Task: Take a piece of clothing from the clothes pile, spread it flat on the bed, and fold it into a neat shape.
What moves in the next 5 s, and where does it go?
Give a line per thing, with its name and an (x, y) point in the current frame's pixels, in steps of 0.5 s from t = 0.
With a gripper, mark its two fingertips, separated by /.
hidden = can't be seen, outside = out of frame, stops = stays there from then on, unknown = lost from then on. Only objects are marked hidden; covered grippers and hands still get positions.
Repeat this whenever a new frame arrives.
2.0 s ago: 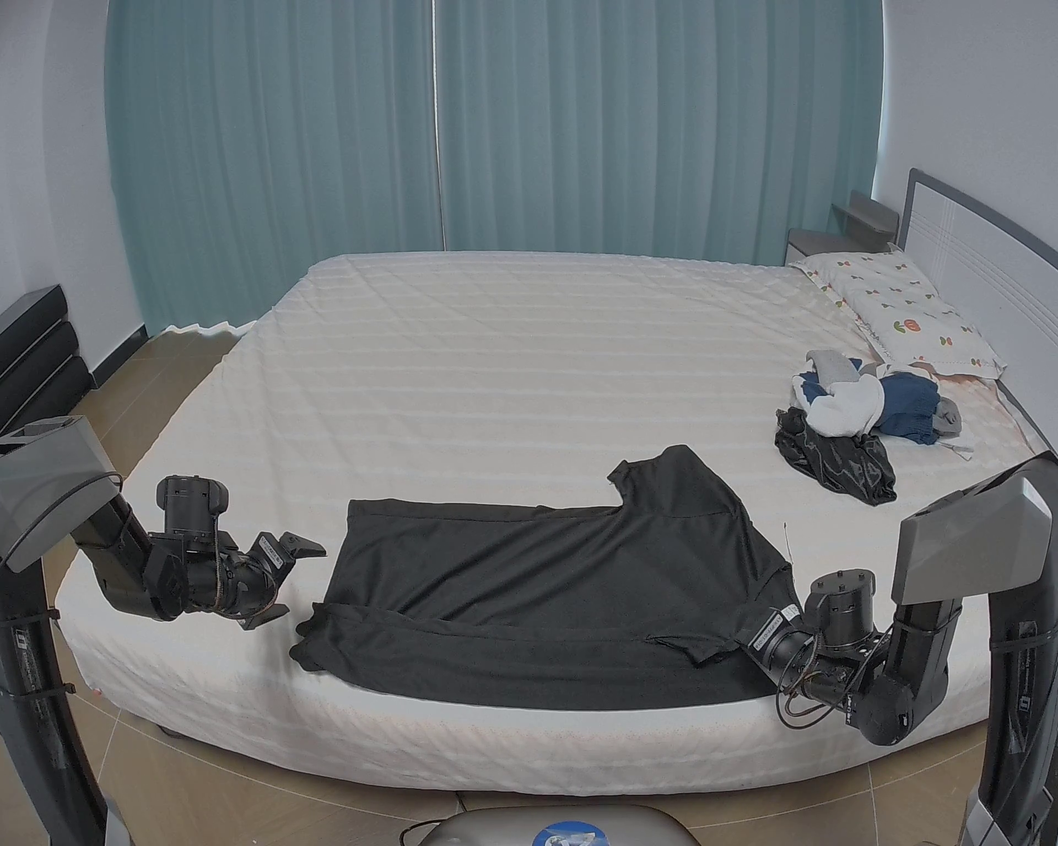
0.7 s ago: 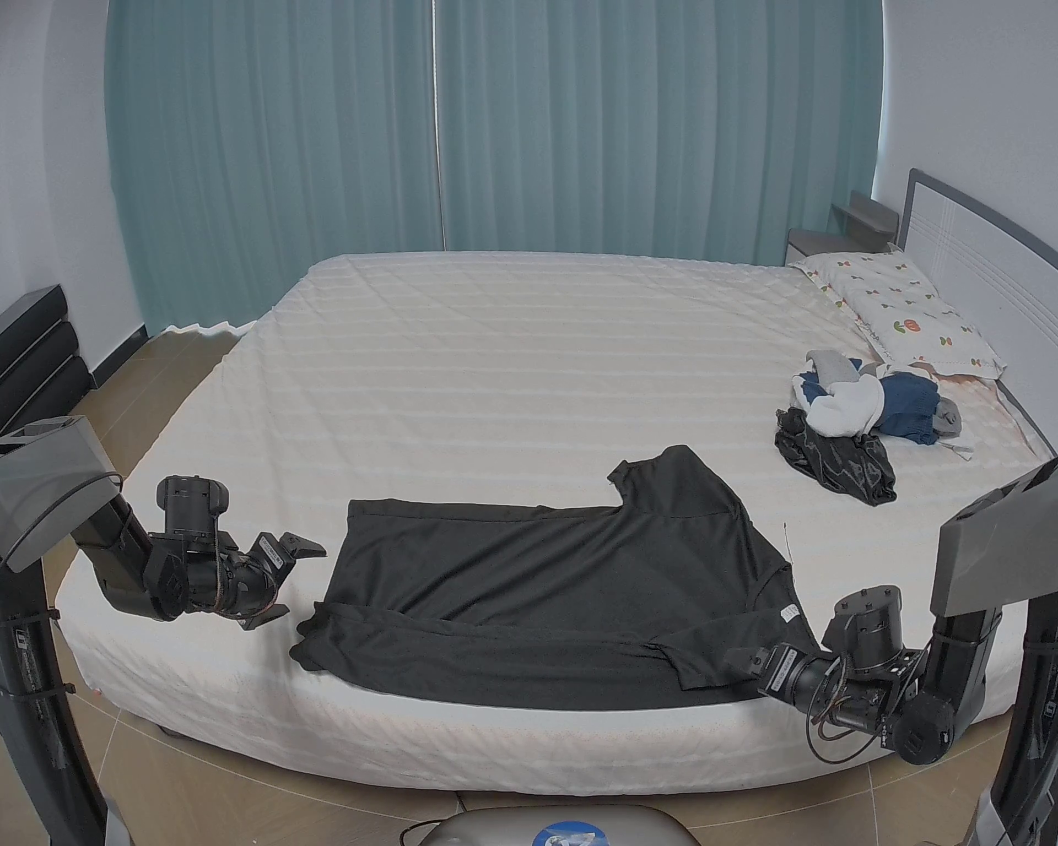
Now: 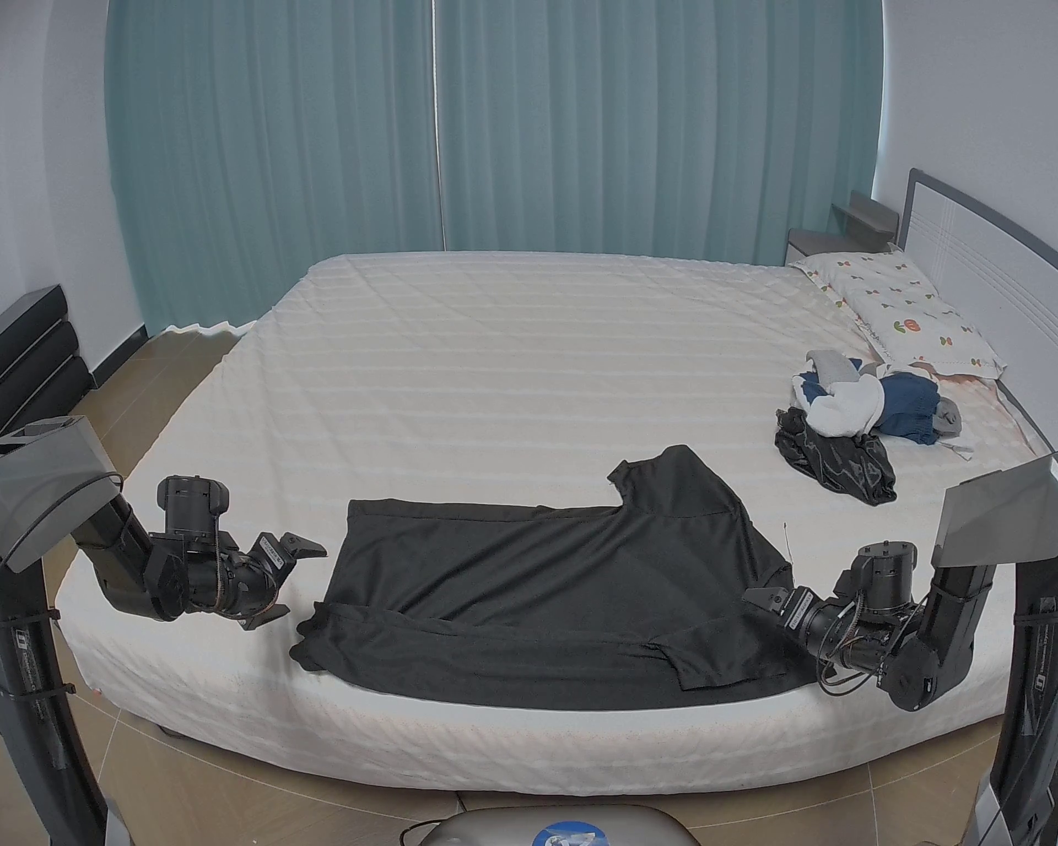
robot's left gripper: (288, 606)/(324, 552) (288, 606)/(324, 552) (289, 602)/(325, 547) (305, 607)/(353, 565) (318, 606)/(344, 585) (313, 597)/(316, 595) (310, 600)/(313, 597) (312, 600)/(314, 597) (312, 600)/(314, 598) (313, 605)/(316, 602) (289, 621)/(338, 580)
robot's right gripper: (748, 589)/(790, 625) (770, 610)/(772, 612) (757, 590)/(795, 623) (758, 592)/(797, 627) (758, 591)/(797, 626) (764, 587)/(803, 622) (778, 572)/(814, 609) (746, 585)/(788, 605) (764, 603)/(768, 604) (779, 584)/(781, 585) (763, 567)/(801, 592)

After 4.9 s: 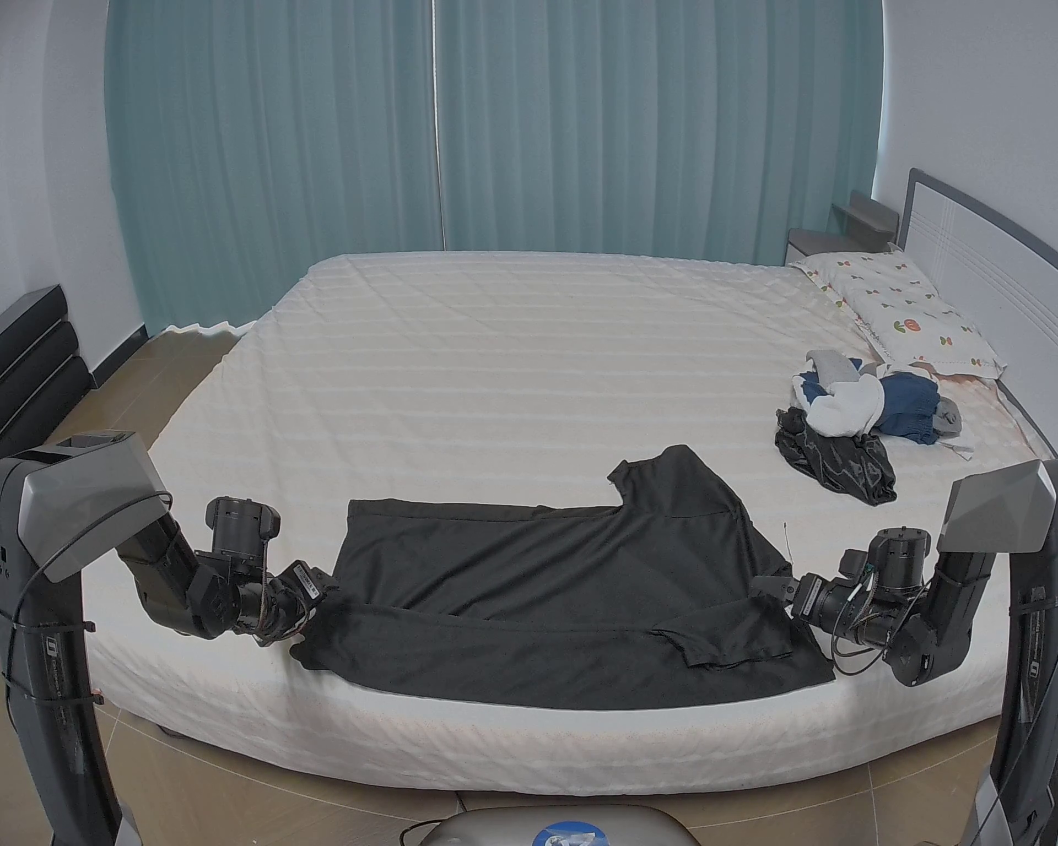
black T-shirt: (572, 600) (572, 600) (573, 623) stops
robot's left gripper: (294, 621)/(336, 585) (276, 604)/(321, 557) (275, 599)/(320, 551) (287, 568)/(330, 518) (323, 535)/(365, 489) (331, 560)/(374, 518) (335, 548)/(378, 506) (350, 541)/(368, 525) (341, 527)/(343, 524) stops
robot's right gripper: (759, 575)/(797, 595) (783, 559)/(815, 592) (792, 553)/(823, 588) (789, 555)/(818, 592) (788, 549)/(813, 590) (775, 545)/(801, 585) (774, 544)/(800, 585) (774, 544)/(800, 585) (783, 528)/(809, 569) (753, 494)/(791, 529) (716, 488)/(764, 513)

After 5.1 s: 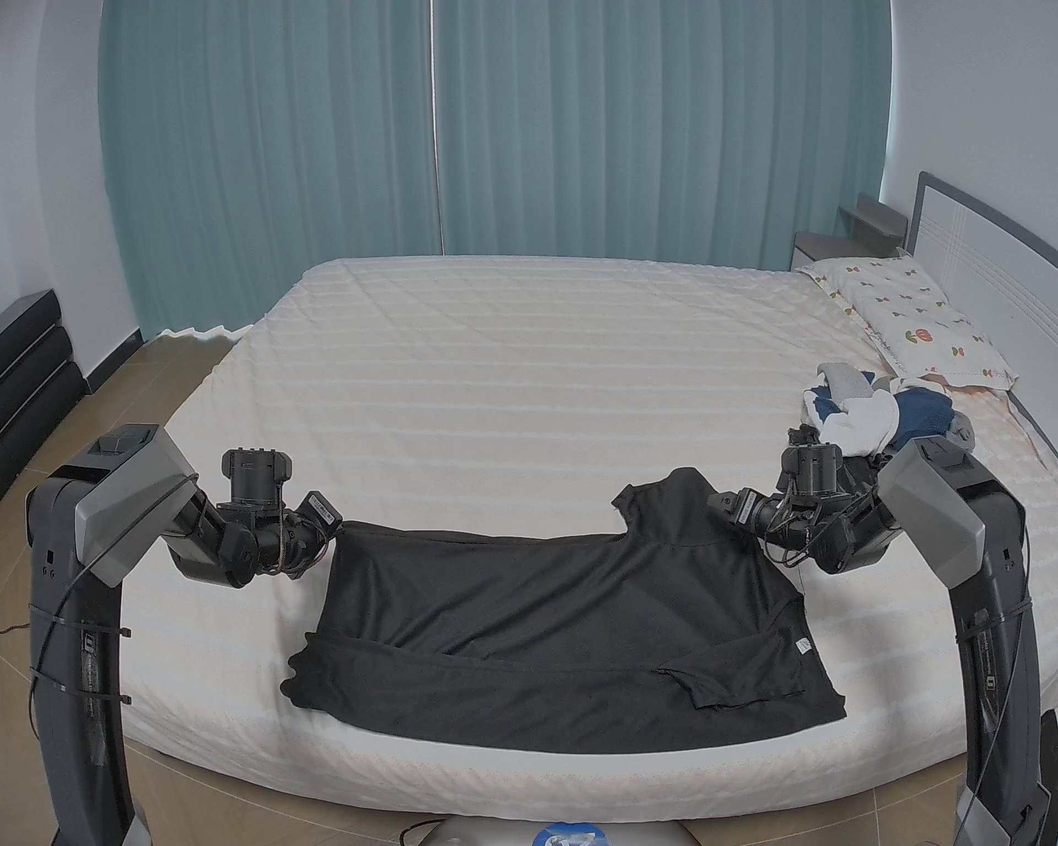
black T-shirt: (572, 631) (572, 631) (572, 628) (567, 628) (565, 629) (565, 634) (565, 641) (565, 648) (565, 655) stops
robot's left gripper: (338, 530)/(340, 527) (337, 528)/(340, 526) (335, 521)/(337, 519) (322, 513)/(324, 510) (318, 511)/(320, 508) (322, 522)/(324, 519) (322, 543)/(324, 541) (319, 561)/(321, 560) (310, 563)/(312, 561) (313, 595)/(315, 594) (308, 614)/(311, 614)
robot's right gripper: (713, 495)/(761, 518) (738, 505)/(741, 506) (757, 484)/(759, 486) (765, 478)/(767, 480) (761, 485)/(763, 487) (772, 501)/(774, 503) (776, 538)/(778, 540) (785, 570)/(787, 572) (800, 587)/(802, 589) (802, 602)/(804, 603) (804, 622)/(806, 622)

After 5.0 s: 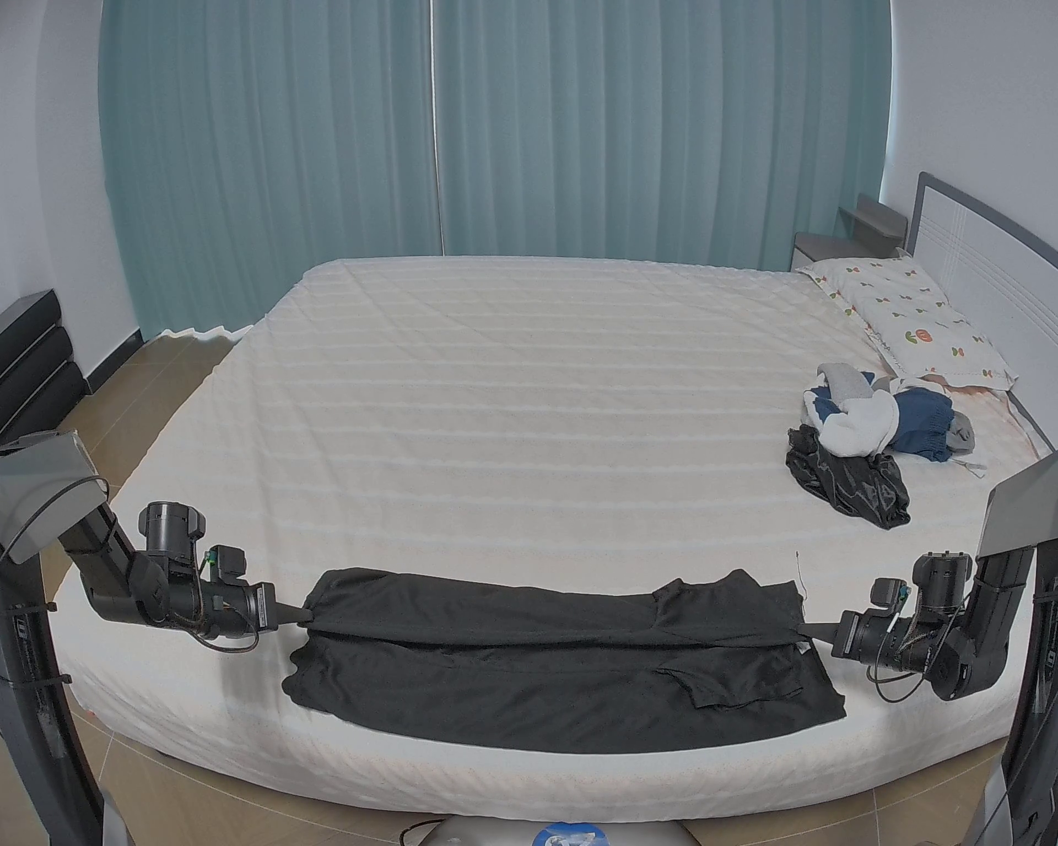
robot's left gripper: (308, 614)/(311, 614) (307, 635)/(309, 634) (304, 631)/(307, 631) (284, 632)/(328, 627) (288, 589)/(330, 554) (322, 583)/(369, 553) (335, 576)/(354, 564) (339, 562)/(342, 561) (329, 556)/(332, 554) stops
robot's right gripper: (804, 622)/(806, 622) (806, 633)/(808, 633) (801, 645)/(804, 645) (789, 629)/(825, 634) (798, 576)/(827, 600) (786, 575)/(814, 602) (779, 573)/(808, 601) (777, 571)/(802, 593) (799, 557)/(800, 559) (799, 549)/(800, 551) (797, 542)/(799, 544)

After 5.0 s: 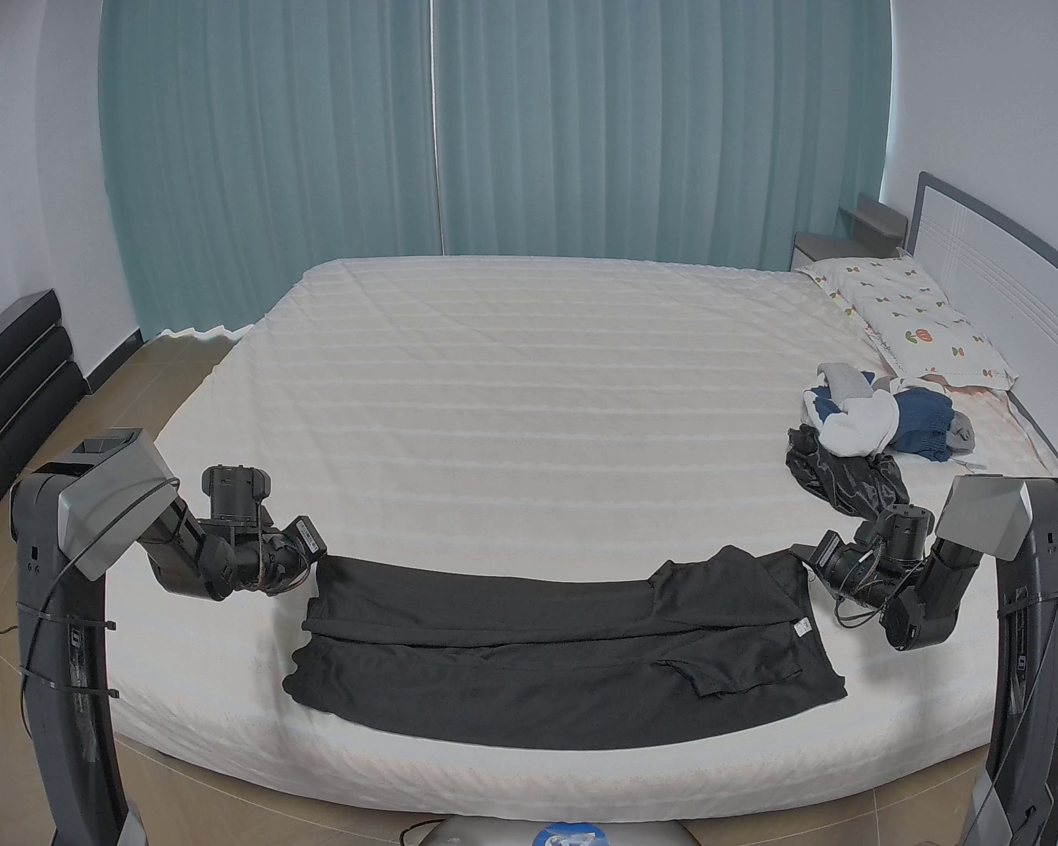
robot's left gripper: (322, 553)/(325, 551) (314, 569)/(339, 547) (306, 578)/(348, 537) (309, 619)/(353, 601) (310, 622)/(314, 621) (284, 615)/(341, 599) (318, 586)/(371, 558) (336, 565)/(339, 563) (326, 554)/(328, 552) (297, 559)/(339, 513) (280, 594)/(321, 544)
robot's right gripper: (797, 542)/(799, 544) (786, 533)/(806, 559) (797, 531)/(823, 566) (796, 536)/(822, 571) (795, 537)/(821, 572) (795, 537)/(821, 572) (791, 539)/(816, 574) (789, 542)/(814, 577) (790, 541)/(816, 575) (796, 528)/(822, 564) (814, 541)/(837, 586)

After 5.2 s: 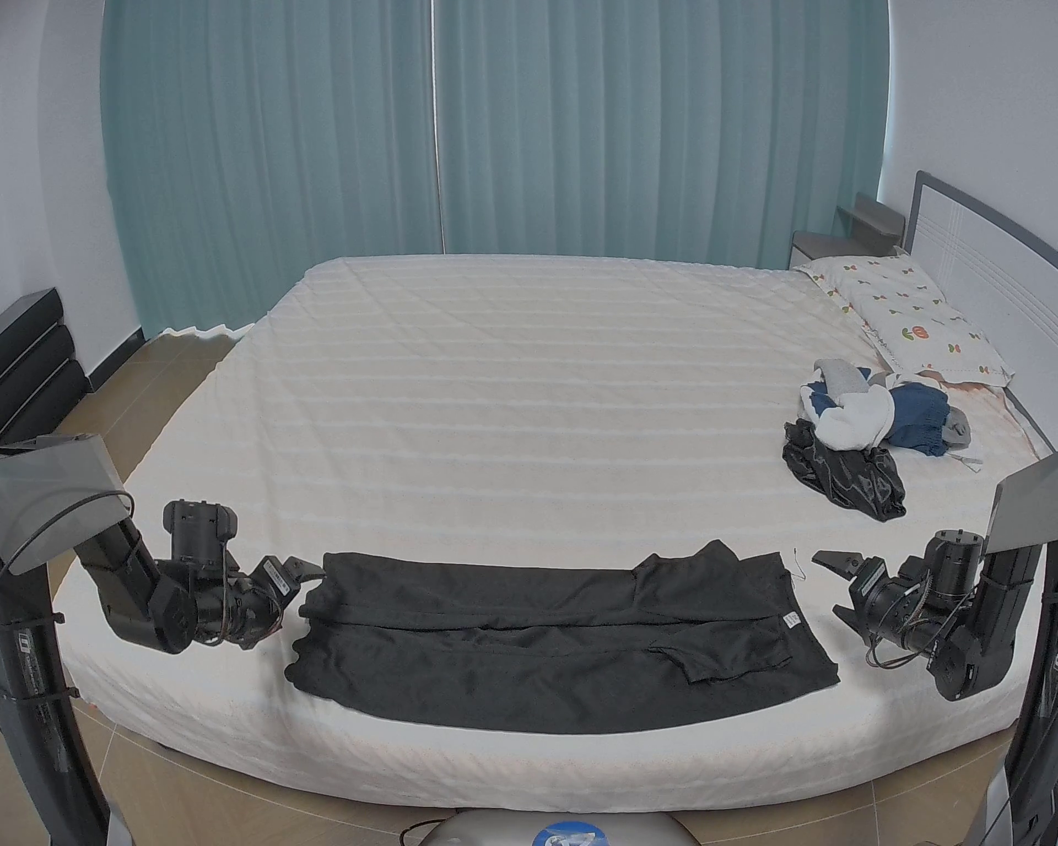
robot's left gripper: (282, 621)/(324, 573) (285, 666)/(336, 627) (299, 651)/(303, 649) (291, 666)/(295, 664) (259, 656)/(315, 619) (292, 620)/(342, 580) (310, 618)/(335, 601) (307, 601)/(310, 599) (304, 610)/(313, 604) (286, 630)/(335, 595) (287, 630)/(334, 593)
robot's right gripper: (820, 551)/(838, 602) (820, 573)/(835, 628) (818, 580)/(833, 634) (817, 581)/(833, 636) (817, 581)/(833, 636) (812, 585)/(829, 639) (812, 585)/(828, 639) (812, 585)/(828, 638) (812, 575)/(832, 626) (776, 580)/(807, 618) (735, 601)/(769, 644)

